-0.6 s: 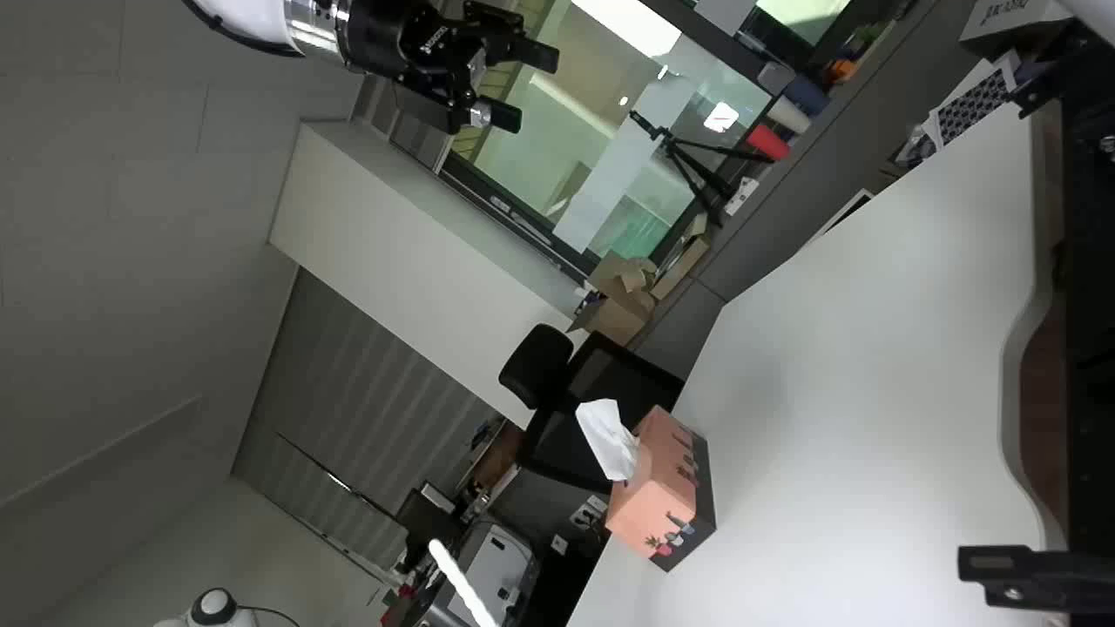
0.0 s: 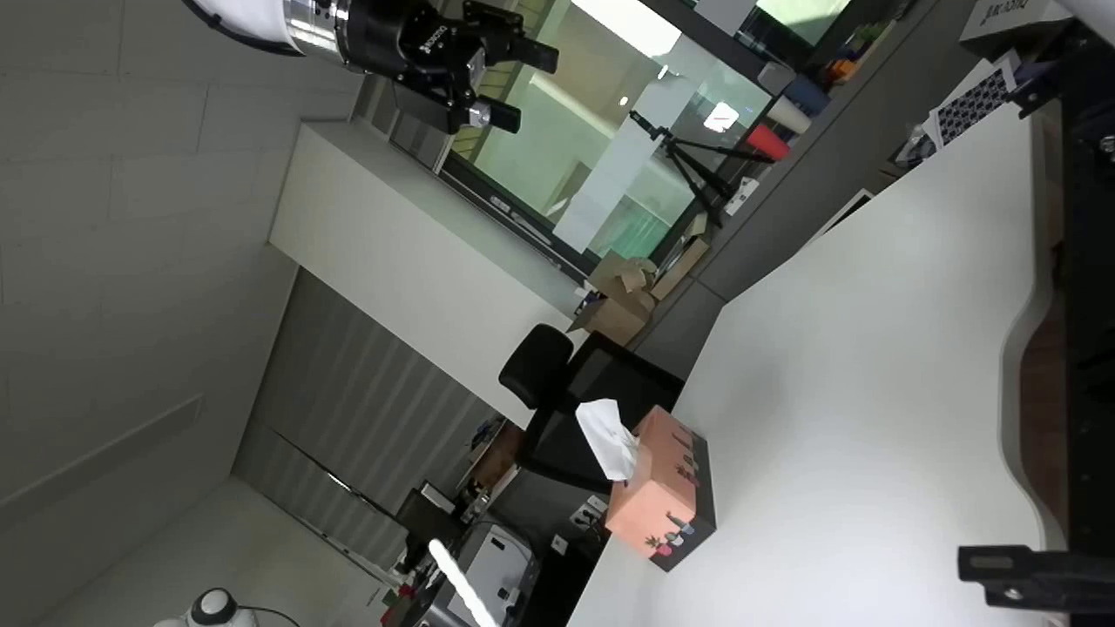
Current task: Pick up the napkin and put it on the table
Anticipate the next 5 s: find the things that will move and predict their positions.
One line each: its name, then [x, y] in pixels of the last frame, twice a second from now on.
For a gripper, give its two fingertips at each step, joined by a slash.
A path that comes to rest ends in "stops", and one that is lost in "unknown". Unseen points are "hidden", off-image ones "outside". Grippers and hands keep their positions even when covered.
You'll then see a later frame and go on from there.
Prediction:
black two-finger gripper: [556, 61]/[519, 122] [573, 124]/[534, 187] [589, 185]/[549, 248] [600, 223]/[560, 281] [612, 261]/[572, 314] [619, 276]/[578, 324] [618, 295]/[580, 338] [610, 327]/[579, 360] [602, 358]/[579, 383] [597, 374]/[580, 393] [594, 380]/[582, 394]

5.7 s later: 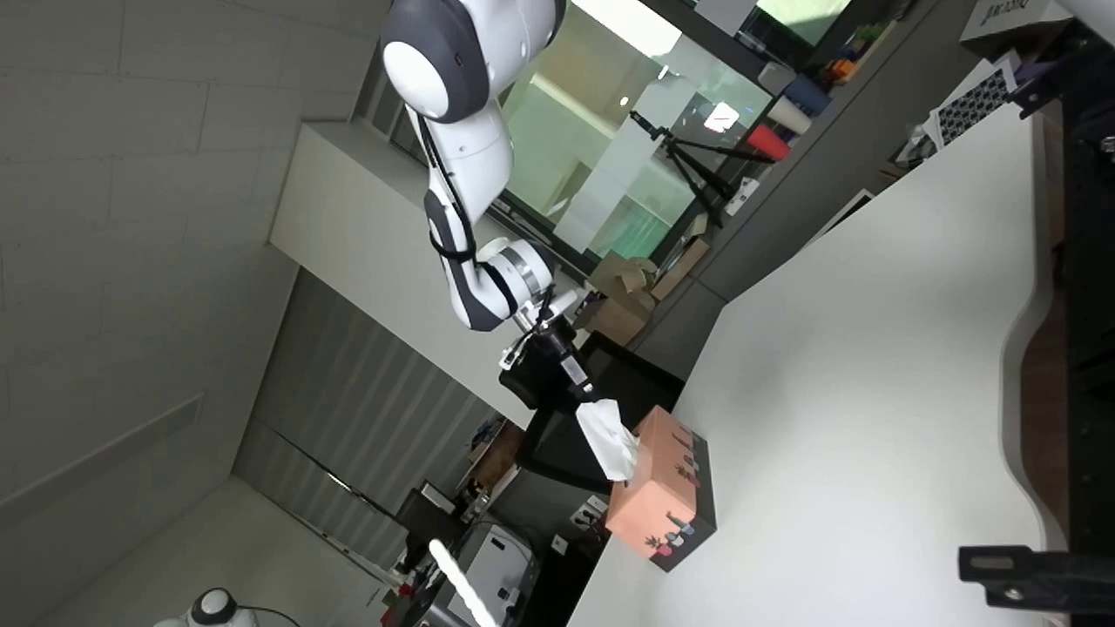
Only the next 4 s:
white paper napkin: [608, 439] [609, 444] [610, 450] [598, 446] [574, 419] [586, 350] [681, 307] [735, 315] [742, 338]
black two-finger gripper: [589, 387]/[585, 395] [596, 412]/[597, 424] [598, 434]/[601, 444] [579, 427]/[577, 431] [550, 391]/[547, 394] [560, 318]/[556, 322] [650, 282]/[646, 287] [697, 294]/[693, 299] [706, 312]/[702, 317]

